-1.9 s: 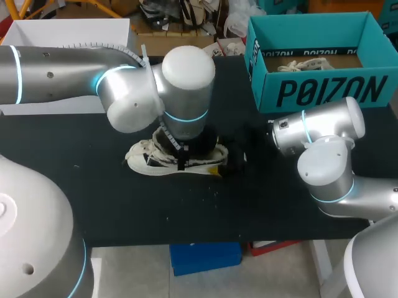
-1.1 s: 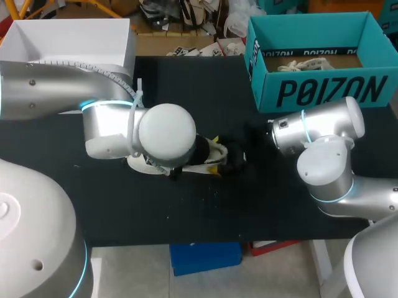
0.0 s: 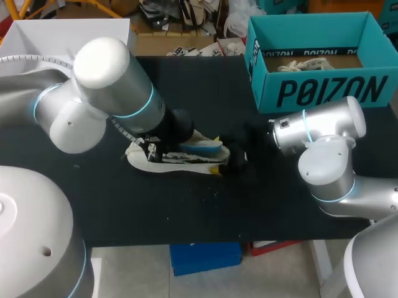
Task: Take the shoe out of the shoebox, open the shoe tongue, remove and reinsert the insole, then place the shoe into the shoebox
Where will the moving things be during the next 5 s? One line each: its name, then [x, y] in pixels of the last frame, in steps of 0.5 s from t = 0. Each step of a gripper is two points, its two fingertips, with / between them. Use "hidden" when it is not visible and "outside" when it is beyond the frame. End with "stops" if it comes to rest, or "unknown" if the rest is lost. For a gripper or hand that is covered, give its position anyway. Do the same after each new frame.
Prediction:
blue and white insole: [185, 152] [188, 153] [192, 153] [195, 154] [196, 153] [201, 146] [209, 126] [213, 101] [218, 95] [214, 91] [210, 86]
robot's left gripper: [177, 150]/[177, 151] [191, 148]/[190, 155] [202, 147]/[200, 154] [214, 147]/[212, 155] [219, 149]/[217, 154] [214, 150]/[214, 152] [236, 109]/[236, 111] [228, 87]/[227, 89] [227, 75]/[226, 77] [214, 63]/[213, 64] [201, 62]/[200, 63]

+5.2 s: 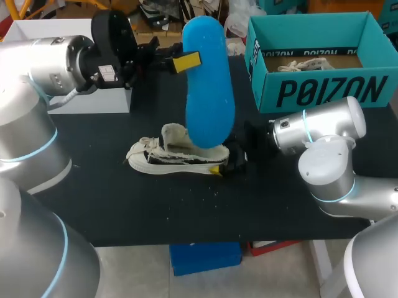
blue and white insole: [209, 83] [206, 65] stops
robot's left gripper: [199, 55]/[199, 57] [191, 35]/[190, 36] [191, 32]/[190, 33] stops
robot's right gripper: [208, 170]/[209, 149] [208, 170]/[209, 149] [213, 172]/[213, 148] [229, 166]/[227, 139] [231, 161]/[228, 135] [222, 154]/[220, 131] [220, 158]/[220, 134] [216, 157]/[217, 134] [215, 155]/[217, 131] [217, 157]/[221, 132] [219, 161]/[222, 137]

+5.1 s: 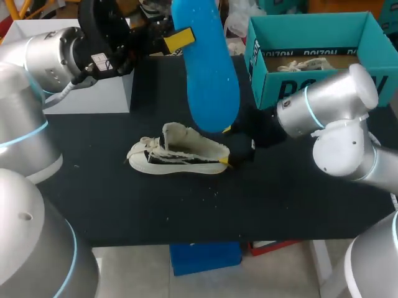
black and cream canvas sneaker: [179, 152] [179, 152] [179, 152] [179, 152] [179, 152] [179, 152] [179, 152] [188, 138] [198, 120] [200, 117] [202, 114]
robot's right gripper: [220, 162]/[222, 138] [222, 165]/[225, 141] [227, 160]/[230, 135] [216, 155]/[215, 129] [201, 151]/[197, 126] [193, 150]/[191, 134] [191, 144]/[191, 143] [191, 144]/[191, 143] [210, 112]/[210, 112] [213, 110]/[213, 110] [214, 113]/[214, 113]

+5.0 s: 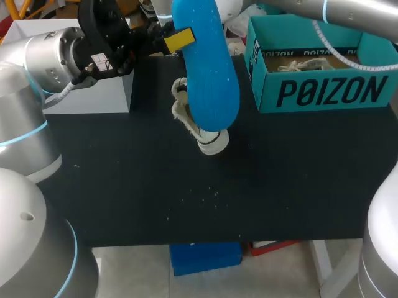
black and cream canvas sneaker: [202, 114] [206, 123] [210, 132] stops
blue and white insole: [207, 62] [207, 62] [207, 62] [207, 62] [207, 62] [207, 62] [207, 62] [207, 62] [208, 69] [209, 81] [203, 124]
robot's left gripper: [192, 31]/[191, 33] [192, 31]/[191, 33] [192, 31]/[191, 33] [192, 31]/[191, 33] [192, 31]/[191, 33] [192, 31]/[191, 33] [192, 31]/[191, 33] [192, 31]/[191, 33] [203, 59]/[202, 62] [201, 66]/[200, 68] [199, 118]/[199, 121]
robot's right gripper: [214, 113]/[214, 113] [214, 124]/[215, 124] [216, 133]/[216, 133] [202, 118]/[228, 121] [206, 106]/[235, 114] [214, 104]/[239, 118] [224, 101]/[241, 120] [229, 104]/[240, 125] stops

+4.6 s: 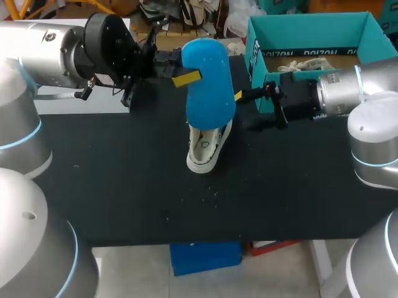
blue and white insole: [209, 84] [202, 133] [193, 160] [183, 188] [186, 188] [185, 189] [186, 187] [191, 190] [191, 182] [192, 157] [196, 141]
robot's left gripper: [201, 66]/[200, 68] [197, 128]/[197, 131] [193, 150]/[192, 153] [179, 196]/[178, 199] [179, 196]/[178, 198] [177, 213]/[176, 214] [176, 207]/[176, 208] [188, 225]/[187, 226] [185, 212]/[185, 212] [187, 182]/[186, 183] [193, 164]/[192, 165]

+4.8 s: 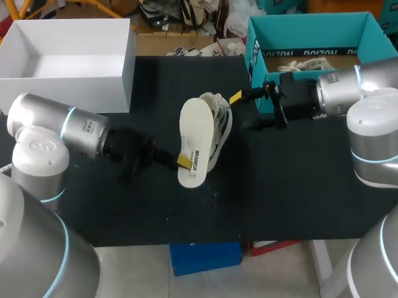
robot's left gripper: [190, 167]/[190, 168] [193, 163]/[193, 164] [193, 163]/[193, 164] [193, 163]/[193, 164] [193, 164]/[192, 166] [186, 165]/[167, 179] [189, 156]/[158, 172] [197, 156]/[161, 163] [213, 149]/[177, 152] [214, 134]/[180, 138] [209, 111]/[176, 115]
robot's right gripper: [230, 103]/[240, 125] [223, 105]/[232, 125] [206, 117]/[212, 134] [201, 126]/[204, 134] [200, 127]/[200, 128] stops

